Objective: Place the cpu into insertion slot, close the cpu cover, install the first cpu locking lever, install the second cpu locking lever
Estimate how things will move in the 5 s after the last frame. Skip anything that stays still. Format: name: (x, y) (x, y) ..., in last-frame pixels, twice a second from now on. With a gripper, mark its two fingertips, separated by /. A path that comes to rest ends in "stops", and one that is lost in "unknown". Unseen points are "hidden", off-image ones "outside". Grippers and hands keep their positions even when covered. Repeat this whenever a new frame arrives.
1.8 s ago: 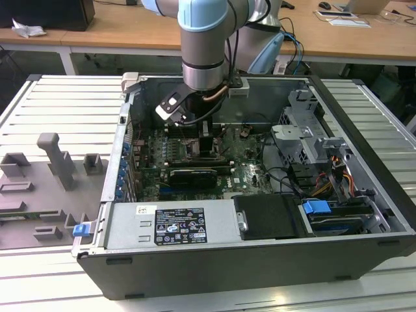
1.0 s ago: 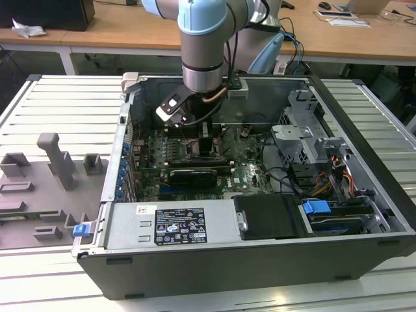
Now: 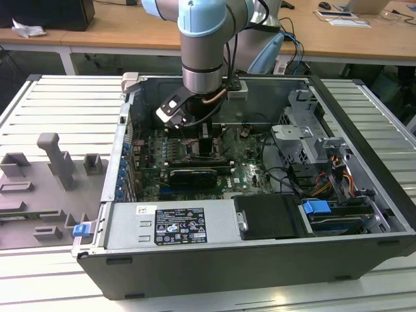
gripper: (205, 159)/(203, 145) (205, 158)/(203, 143) (205, 155)/(203, 140) (205, 153)/(203, 144) (204, 148)/(204, 148) (204, 147)/(204, 147) (204, 147)/(204, 147) (204, 146)/(204, 146) (204, 146)/(204, 145) (204, 146)/(204, 145) (205, 141)/(205, 141)

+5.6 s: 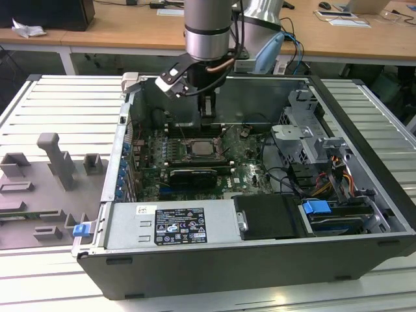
gripper: (206, 133)/(206, 133) (212, 133)/(212, 132) (216, 131)/(216, 131) (225, 130)/(225, 130) (232, 130)/(232, 130) (237, 130)/(237, 130) (241, 131)/(241, 130) (244, 132)/(244, 132) (242, 134)/(241, 134) stops

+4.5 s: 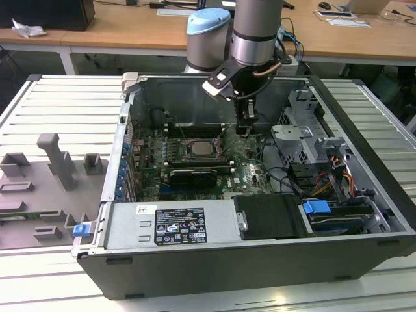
metal CPU socket cover: (229, 141) (227, 140) (226, 140) (224, 139) (220, 141) (215, 143) (210, 145) (205, 148) stops
gripper: (241, 134)/(241, 134) (239, 134)/(239, 134) (238, 134)/(238, 134) (236, 134)/(236, 134) (234, 134)/(234, 134) (231, 135)/(231, 135) (228, 135)/(228, 135) (225, 136)/(225, 136) (217, 138)/(217, 138) (212, 140)/(212, 139) (206, 140)/(206, 140)

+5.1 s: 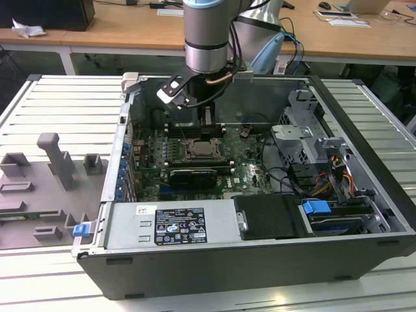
gripper: (205, 140)/(205, 140) (203, 141)/(203, 141) (203, 141)/(203, 141) (203, 140)/(203, 139) (203, 138)/(203, 138) (203, 136)/(203, 136) (203, 134)/(203, 134) (204, 131)/(204, 131) stops

